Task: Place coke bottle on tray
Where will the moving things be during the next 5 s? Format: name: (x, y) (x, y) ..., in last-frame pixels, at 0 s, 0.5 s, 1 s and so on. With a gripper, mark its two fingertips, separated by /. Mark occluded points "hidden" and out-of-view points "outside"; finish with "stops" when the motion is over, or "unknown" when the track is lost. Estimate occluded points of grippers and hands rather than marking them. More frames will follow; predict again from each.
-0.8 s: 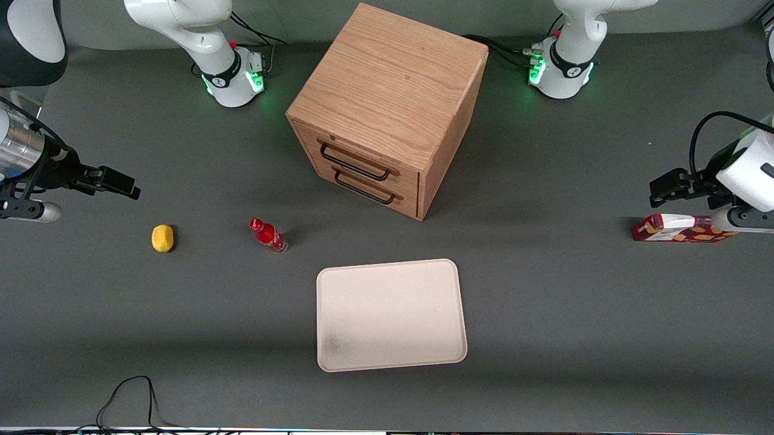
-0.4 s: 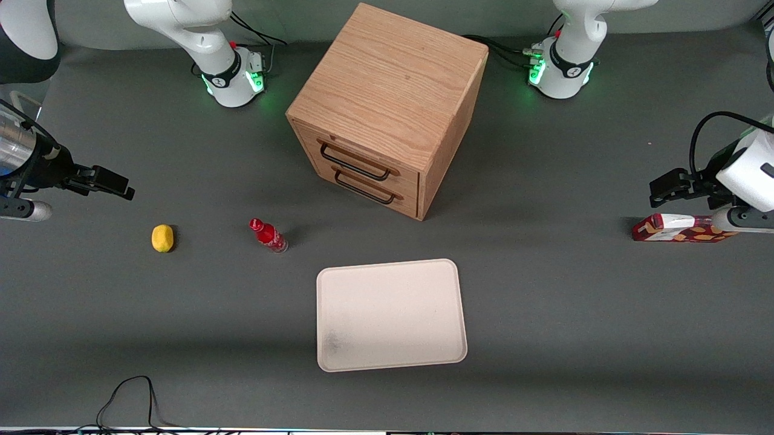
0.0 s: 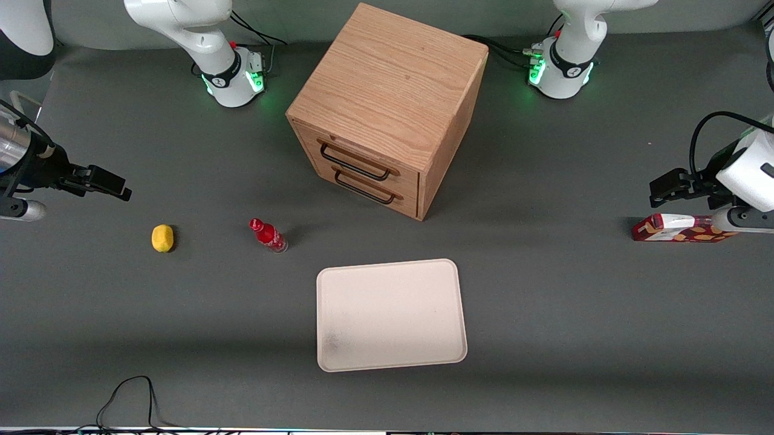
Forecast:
red coke bottle: (269, 236) (269, 236) (269, 236) (269, 236) (269, 236) (269, 236) (269, 236) (269, 236) (264, 235) (223, 215) (229, 253)
gripper: (87, 193)/(128, 197) (162, 177)/(204, 182) (197, 166)/(239, 172) (212, 181)/(252, 187) (228, 209)/(265, 212) (235, 220)/(270, 222) (240, 225)/(272, 226) (252, 224)/(264, 225) (249, 223)/(260, 223) (200, 198)/(214, 199) (188, 221)/(203, 224)

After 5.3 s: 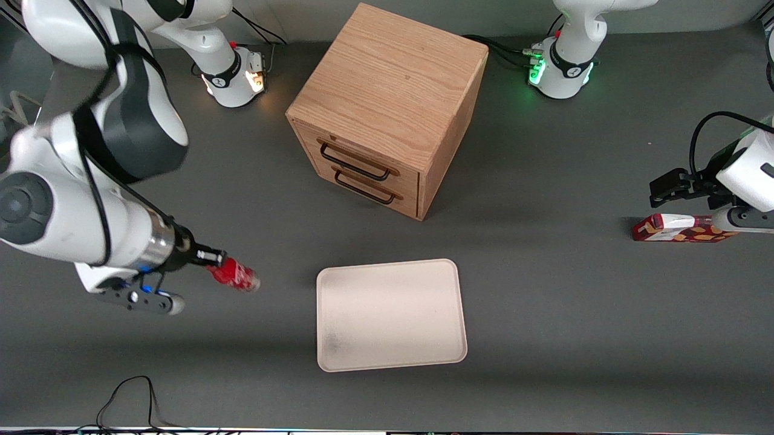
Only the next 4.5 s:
red coke bottle: (233, 274) (272, 327) (309, 344) (323, 345) (328, 342) (331, 346) stops
gripper: (209, 258)/(223, 261) (248, 310)/(261, 312) (290, 326)/(302, 328) (307, 330)/(319, 331) (313, 326)/(326, 327) (306, 322)/(336, 323) (290, 314)/(328, 317) (236, 291)/(276, 297) (154, 231)/(195, 233) (116, 194)/(157, 195)

